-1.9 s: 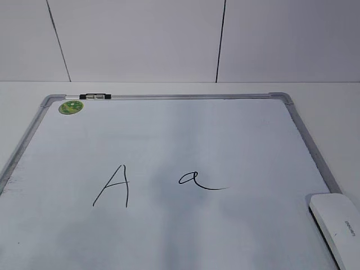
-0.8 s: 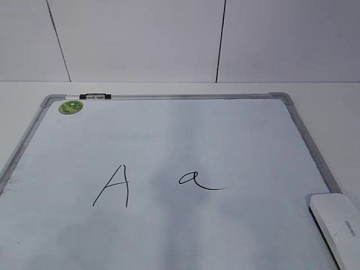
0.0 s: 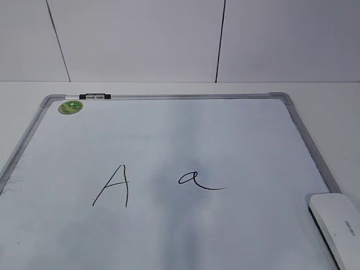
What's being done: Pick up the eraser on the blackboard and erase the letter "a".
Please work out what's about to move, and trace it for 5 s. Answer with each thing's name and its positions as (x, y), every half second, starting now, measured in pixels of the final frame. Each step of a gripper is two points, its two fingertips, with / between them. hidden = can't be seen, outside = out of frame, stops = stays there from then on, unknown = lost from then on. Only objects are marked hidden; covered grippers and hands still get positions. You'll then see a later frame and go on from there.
robot's right gripper: outside outside outside outside outside outside (338, 219)/outside (346, 239)/outside (336, 239)/outside (327, 238)/outside (327, 240)/outside

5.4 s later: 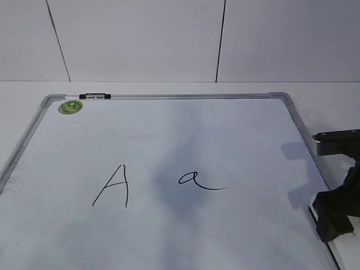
robot's left gripper: outside outside outside outside outside outside/(11, 135) outside/(11, 134) (4, 150)/(21, 150) (16, 151)/(28, 151) (25, 152)/(30, 151) (26, 156)/(32, 156)

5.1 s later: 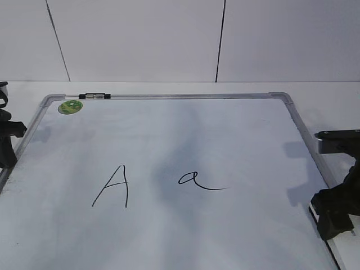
white whiteboard eraser: (344, 236) (341, 223) (344, 191) (329, 170) (300, 163) (272, 157) (233, 171) (213, 190) (203, 196) (210, 188) (232, 171)
robot's right gripper: (327, 239)/outside (325, 236)/outside (327, 191)/outside (320, 150)/(359, 146) (313, 157)/(351, 152) (263, 155)/(296, 149) (209, 175)/(238, 163) (191, 193)/(218, 179) (177, 203)/(203, 184) (190, 191)/(215, 172) (214, 174)/(239, 160)

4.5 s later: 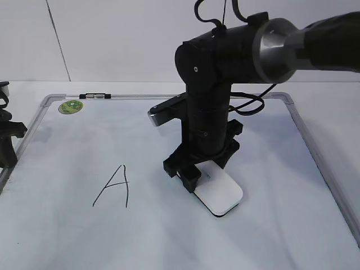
white whiteboard eraser: (210, 187) (233, 170) (217, 181) (194, 200) (227, 174) (262, 146) (296, 150) (306, 159) (304, 153) (302, 154) (301, 154)
robot's right gripper: (191, 191)/(216, 172) (215, 173)/(240, 160) (201, 181)/(227, 166) (167, 206)/(193, 185) (169, 149)/(196, 135) (236, 117)/(264, 111) (280, 155)/(311, 151) (286, 156)/(317, 155) (284, 150)/(314, 149) (282, 149)/(312, 148) (281, 153)/(312, 152)

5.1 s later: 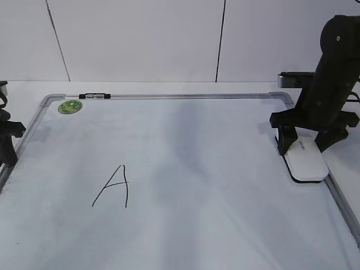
robot's left gripper: (22, 155)/(32, 155) (22, 155)/(32, 155) (19, 148)/(34, 147) (2, 104)/(19, 104) outside outside outside outside outside outside outside
robot's right gripper: (281, 154)/(313, 153) (282, 142)/(315, 141) (288, 134)/(322, 132) (288, 119)/(322, 119) (335, 128)/outside outside outside outside outside outside outside

